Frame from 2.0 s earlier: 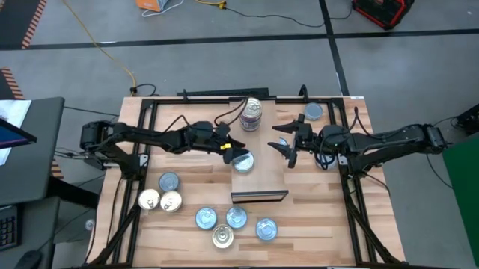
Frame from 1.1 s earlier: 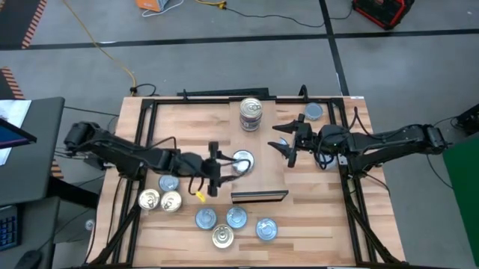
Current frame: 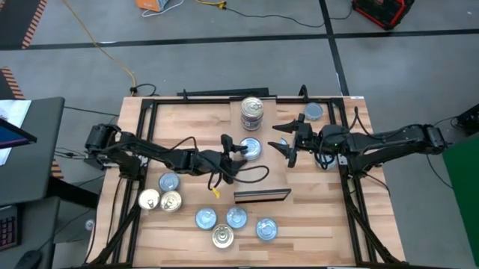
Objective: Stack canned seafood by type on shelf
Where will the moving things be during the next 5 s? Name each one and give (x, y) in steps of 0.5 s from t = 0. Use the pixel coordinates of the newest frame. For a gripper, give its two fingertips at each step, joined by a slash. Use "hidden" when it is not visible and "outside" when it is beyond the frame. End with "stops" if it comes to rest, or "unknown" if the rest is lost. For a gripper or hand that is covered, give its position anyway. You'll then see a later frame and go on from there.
blue can with silver pull-tab lid: (250, 149) (251, 146) (251, 143) stops
robot's left gripper: (247, 148)/(247, 160) (245, 140)/(247, 152) (238, 138)/(242, 151) (234, 163)/(233, 178) (228, 165)/(227, 179) (223, 159)/(225, 173) (230, 140)/(233, 152) (234, 136)/(237, 148) (237, 134)/(240, 146) stops
robot's right gripper: (268, 142)/(273, 127) (268, 142)/(273, 127) (267, 160)/(268, 144) (258, 154)/(262, 139) (258, 147)/(265, 133) (258, 142)/(265, 128) (259, 153)/(264, 138) (264, 158)/(269, 144) (265, 164)/(270, 150) (263, 160)/(268, 146) (262, 161)/(268, 146)

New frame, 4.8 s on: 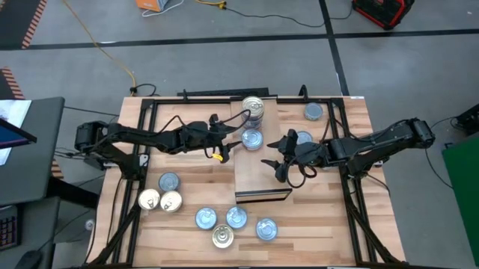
pink and blue can with gold lid: (171, 202) (171, 202) (171, 202) (171, 202) (176, 195) (188, 178) (198, 165) (199, 165) (200, 165) (197, 157) (191, 143)
robot's left gripper: (238, 129)/(242, 141) (234, 150)/(234, 164) (206, 181)/(204, 194) (179, 187)/(180, 199) (177, 183)/(177, 195) (186, 165)/(189, 177) (187, 155)/(192, 165) (192, 151)/(196, 157) (194, 154)/(196, 158) (194, 152)/(194, 152) (186, 149)/(186, 149)
robot's right gripper: (262, 160)/(268, 146) (263, 162)/(268, 147) (273, 155)/(279, 140) (275, 147)/(282, 131) (274, 141)/(282, 126) stops

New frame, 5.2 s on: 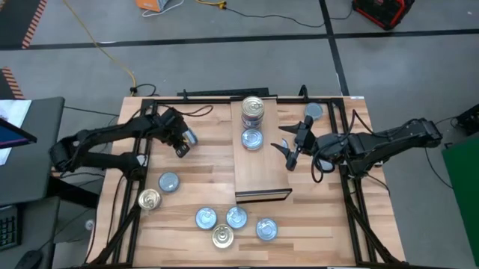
pink and blue can with gold lid: (189, 137) (185, 135) (184, 128) (183, 128) hidden hidden hidden (180, 123) (183, 123) (198, 126) (211, 128)
robot's left gripper: (186, 143)/(186, 143) (184, 135)/(186, 139) (178, 115)/(188, 122) (179, 114)/(193, 119) (177, 123)/(194, 126) (179, 128)/(195, 126) (173, 135)/(188, 131) (175, 129)/(186, 127) (178, 124)/(186, 125) (190, 123)/(197, 129) (207, 128)/(211, 137)
robot's right gripper: (272, 143)/(279, 128) (271, 141)/(278, 126) (270, 143)/(277, 128) (269, 139)/(277, 123) (268, 143)/(275, 126) (269, 153)/(274, 135) (272, 165)/(275, 146) (271, 164)/(275, 145) (272, 164)/(275, 145) (277, 163)/(280, 146) (279, 163)/(284, 147)

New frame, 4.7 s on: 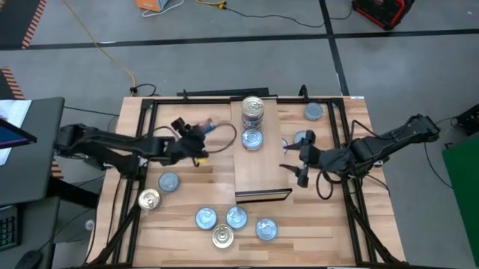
pink and blue can with gold lid: (206, 128) (214, 127) (224, 122) (241, 105) (251, 102) stops
robot's left gripper: (201, 125)/(206, 132) (209, 124)/(213, 133) (217, 114)/(221, 124) (239, 95)/(240, 106) (249, 94)/(248, 103) (249, 95)/(248, 105) (252, 98)/(250, 111) (254, 101)/(252, 115) (256, 103)/(255, 117) (247, 140)/(243, 155) (240, 155)/(237, 170)
robot's right gripper: (280, 165)/(284, 148) (278, 160)/(283, 144) (276, 143)/(283, 128) (279, 140)/(286, 126) (281, 142)/(288, 128) (279, 141)/(287, 127) (279, 142)/(286, 128) (279, 142)/(286, 128) (279, 142)/(286, 128) (287, 144)/(295, 130) (294, 145)/(302, 134)

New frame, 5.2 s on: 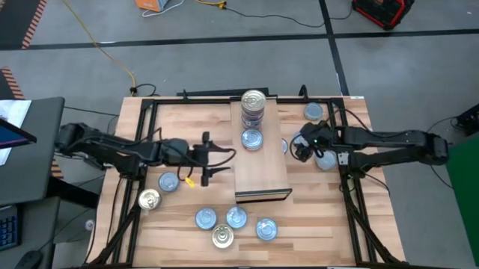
blue can with silver ends: (282, 146) (282, 146) (284, 146) (286, 155) (284, 157) hidden hidden hidden (288, 157) (290, 146) (291, 129)
robot's left gripper: (231, 151)/(231, 166) (221, 150)/(224, 163) stops
robot's right gripper: (295, 145)/(304, 135) (286, 152)/(295, 142) (286, 153)/(294, 143) (293, 161)/(301, 151) (293, 161)/(299, 149) (284, 163)/(287, 149) (277, 164)/(279, 151) (274, 164)/(275, 156) (288, 165)/(289, 159) (289, 152)/(292, 147) (292, 133)/(297, 129)

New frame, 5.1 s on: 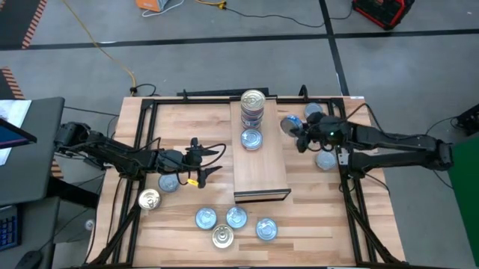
blue can with silver ends: (291, 126) (269, 143) (262, 135) (254, 140) (254, 163) (254, 165) (254, 167) (254, 168) (254, 168) (252, 161) (252, 158)
robot's left gripper: (220, 153)/(222, 166) (220, 153)/(223, 166) (221, 141)/(225, 155) (226, 132)/(228, 146) (227, 134)/(228, 148) (229, 142)/(228, 157) (233, 161)/(230, 174) (237, 160)/(237, 173) (246, 161)/(247, 175) (248, 156)/(249, 170) (245, 149)/(247, 162)
robot's right gripper: (290, 130)/(295, 126) (270, 146)/(271, 141) (264, 135)/(265, 133) (256, 141)/(258, 140) (256, 137)/(259, 137) (263, 160)/(263, 154) (269, 170)/(270, 158) (269, 171)/(270, 158) (263, 173)/(264, 160) (259, 167)/(260, 154) (258, 162)/(260, 149)

